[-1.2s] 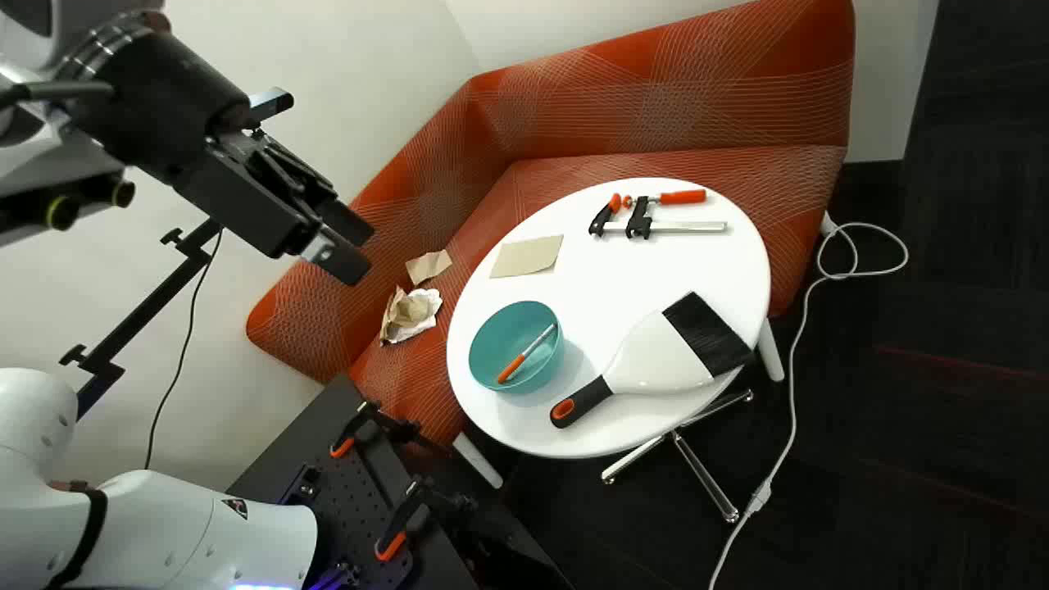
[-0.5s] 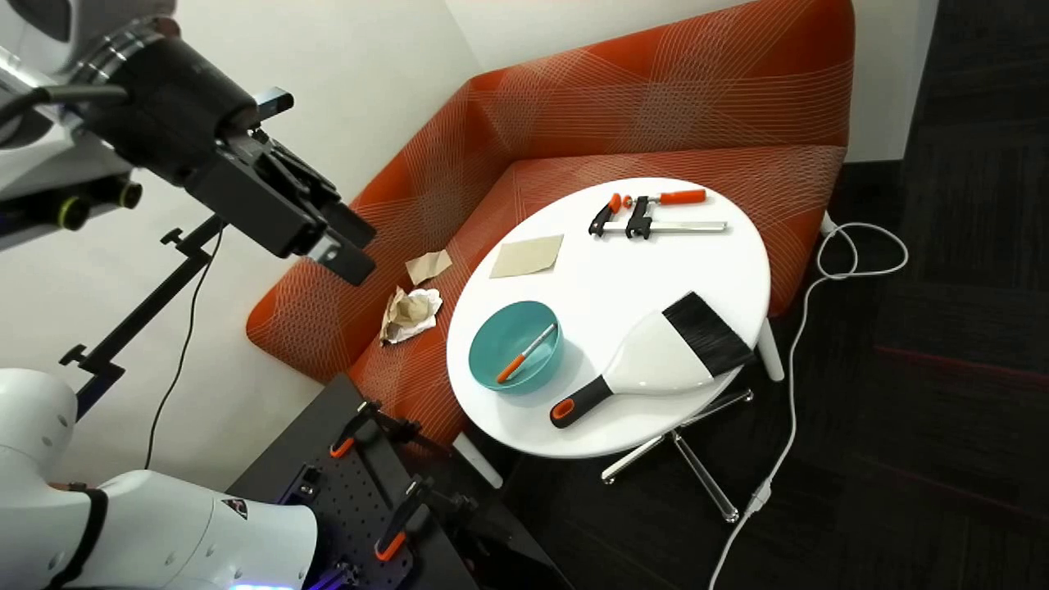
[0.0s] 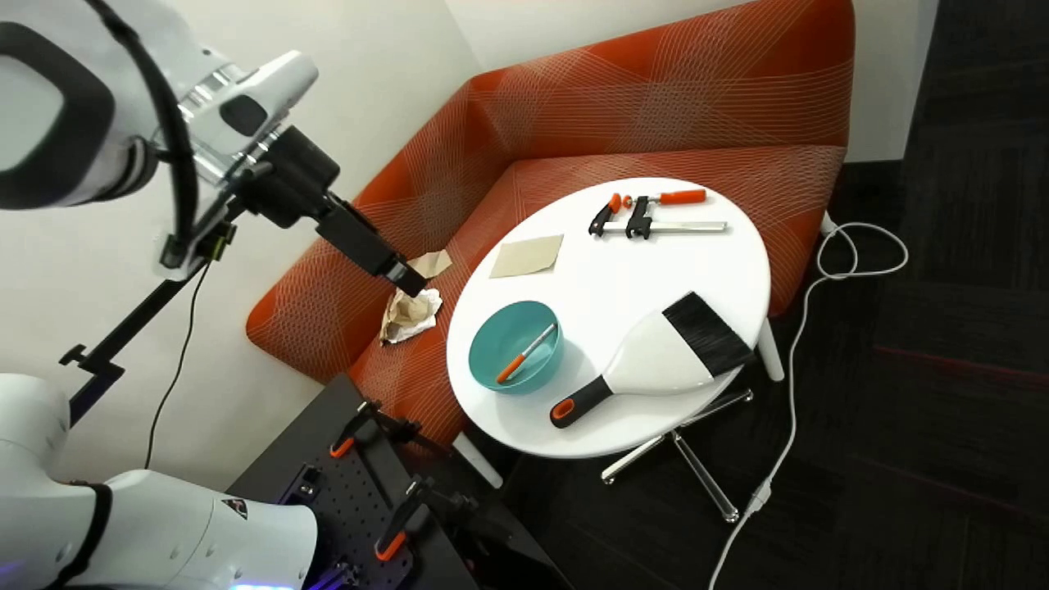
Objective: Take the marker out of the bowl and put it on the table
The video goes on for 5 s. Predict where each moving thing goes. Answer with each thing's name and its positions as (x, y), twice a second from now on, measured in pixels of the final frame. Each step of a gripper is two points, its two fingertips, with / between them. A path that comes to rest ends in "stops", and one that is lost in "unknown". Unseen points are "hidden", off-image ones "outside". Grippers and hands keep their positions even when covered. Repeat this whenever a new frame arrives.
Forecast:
orange-capped marker: (526, 352) (526, 352) (526, 352) (526, 352) (526, 352) (526, 352) (526, 352) (526, 352) (521, 348) (507, 338) (497, 317)
gripper: (421, 286)/(402, 266) (467, 311)/(441, 290) (491, 322)/(463, 302) (491, 325)/(463, 306) (509, 331)/(479, 314) (529, 343)/(499, 324) (541, 350)/(512, 331) (547, 355)/(522, 339) (543, 351)/(535, 346) (534, 344)/(530, 341) (503, 311)/(499, 309)

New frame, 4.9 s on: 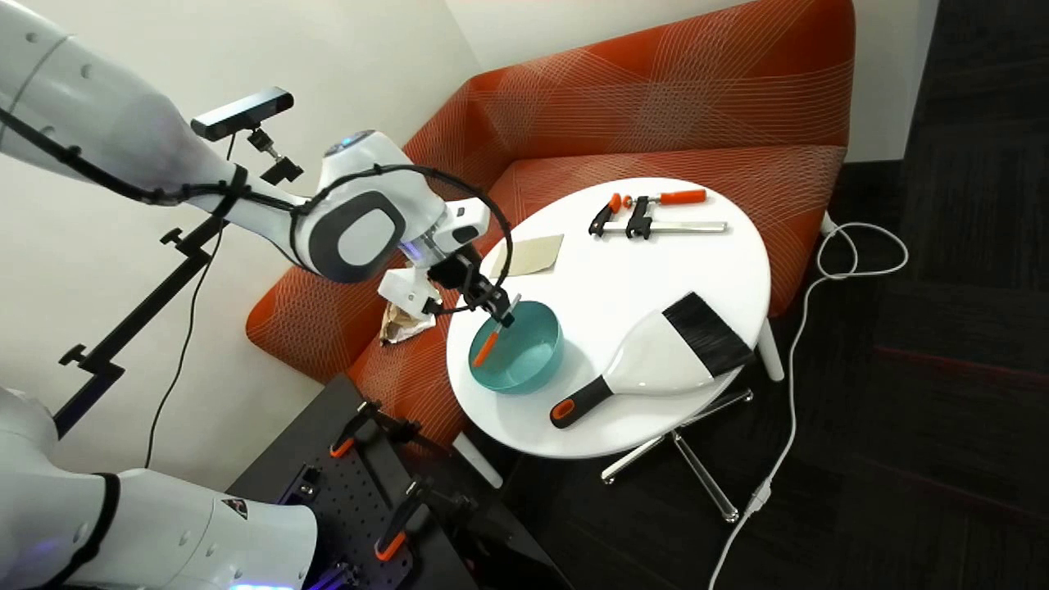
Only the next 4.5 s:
orange-capped marker: (497, 331) (497, 279) (498, 226) (526, 235) (554, 244) (566, 255) (572, 266) (576, 279) (572, 284) (566, 287)
gripper: (511, 323)/(507, 321) (494, 268)/(490, 267) (509, 216)/(505, 216) (536, 223)/(531, 224) (560, 237)/(555, 239) (572, 248)/(567, 251) (577, 258)/(572, 261) (581, 261)/(568, 269) (589, 247)/(556, 267) (583, 229)/(546, 253)

